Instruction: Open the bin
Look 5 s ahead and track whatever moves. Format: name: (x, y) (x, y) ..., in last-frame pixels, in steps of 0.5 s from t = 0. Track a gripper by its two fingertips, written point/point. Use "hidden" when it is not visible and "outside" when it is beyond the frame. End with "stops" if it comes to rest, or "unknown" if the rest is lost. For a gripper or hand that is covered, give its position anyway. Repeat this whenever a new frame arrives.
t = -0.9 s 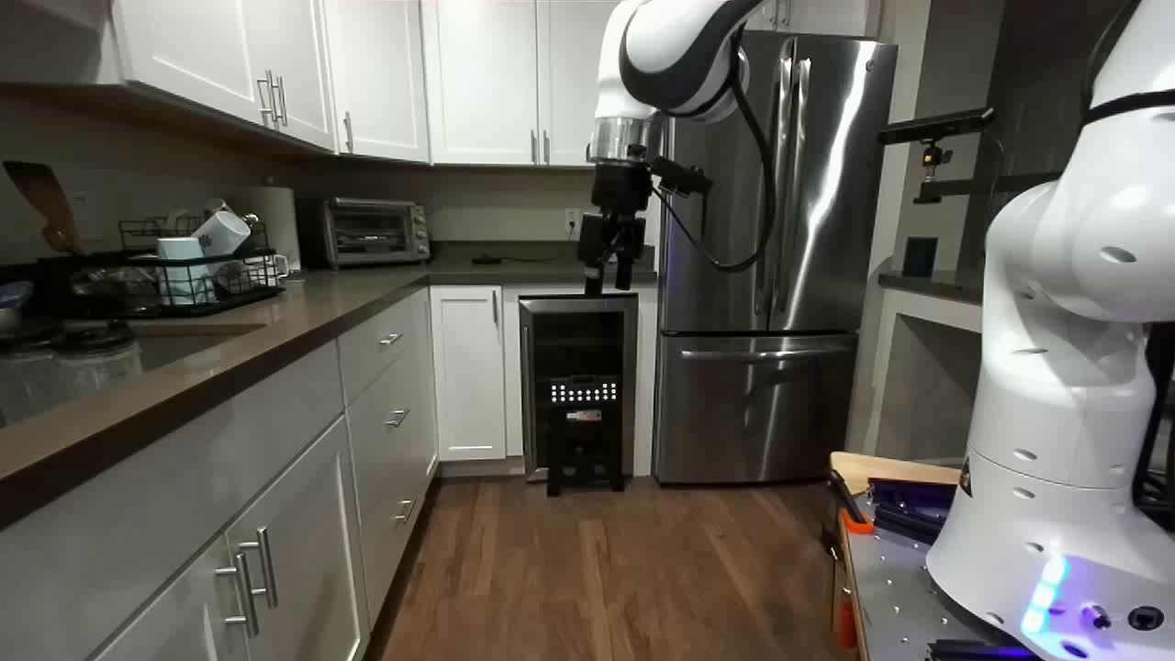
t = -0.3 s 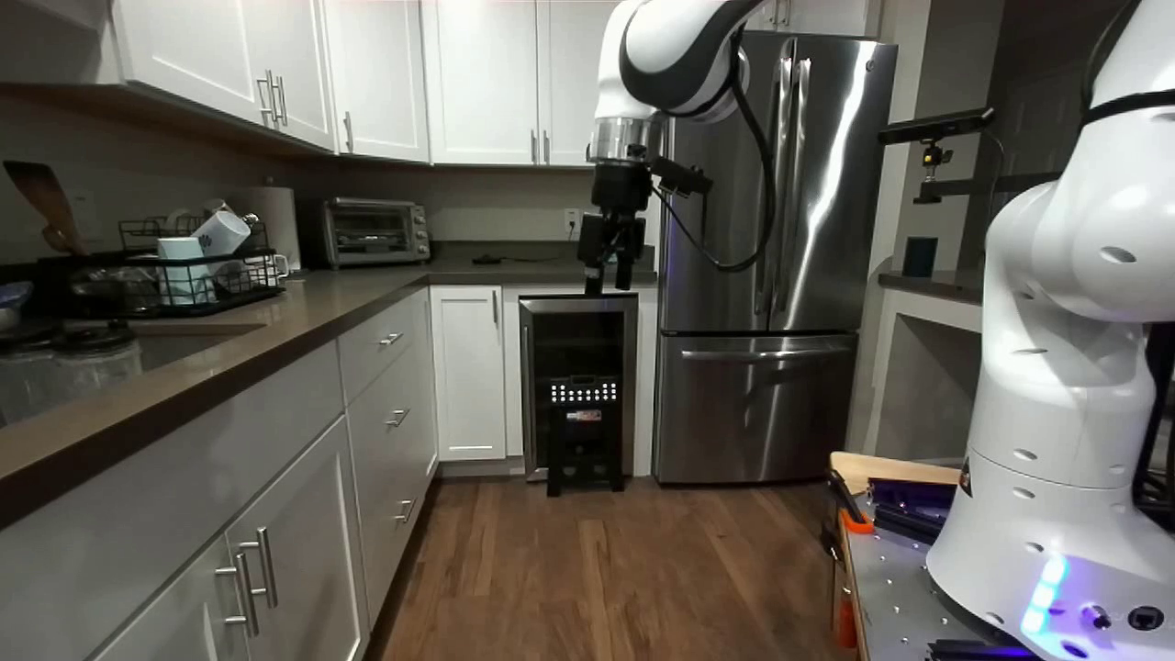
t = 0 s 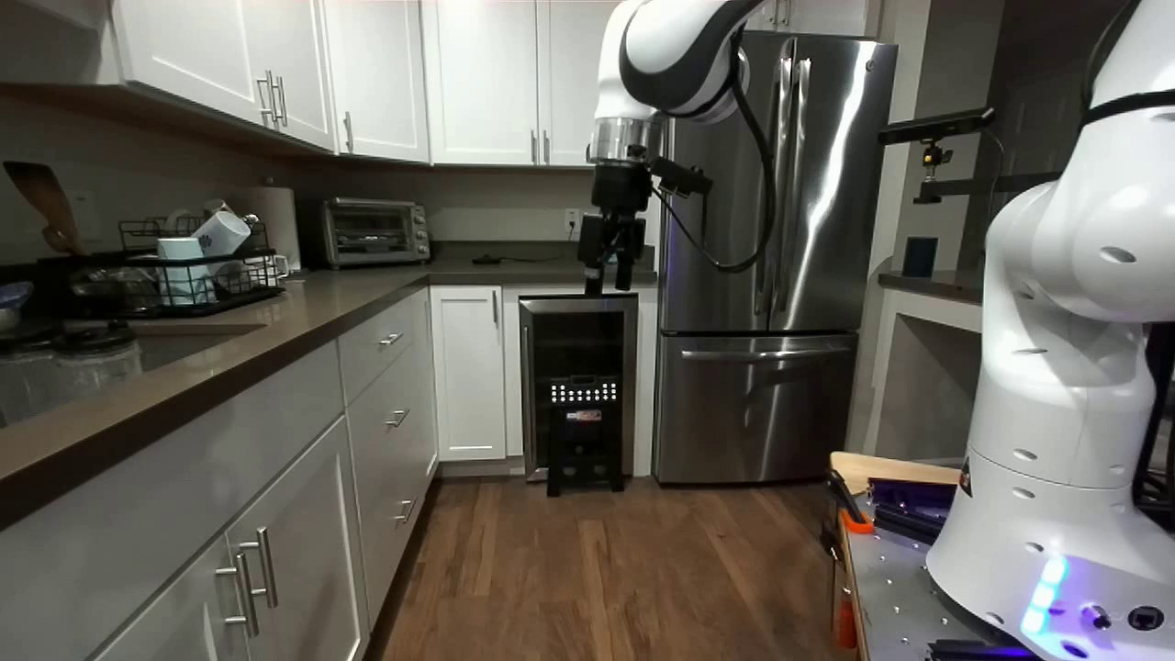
white bin lid: hidden hidden hidden hidden hidden hidden hidden hidden hidden (264, 628) (231, 628)
gripper: (622, 291)/(595, 298) (632, 355)/(606, 365) (628, 449)/(611, 472) (625, 543)/(618, 583) (636, 630)/outside outside outside outside outside outside outside

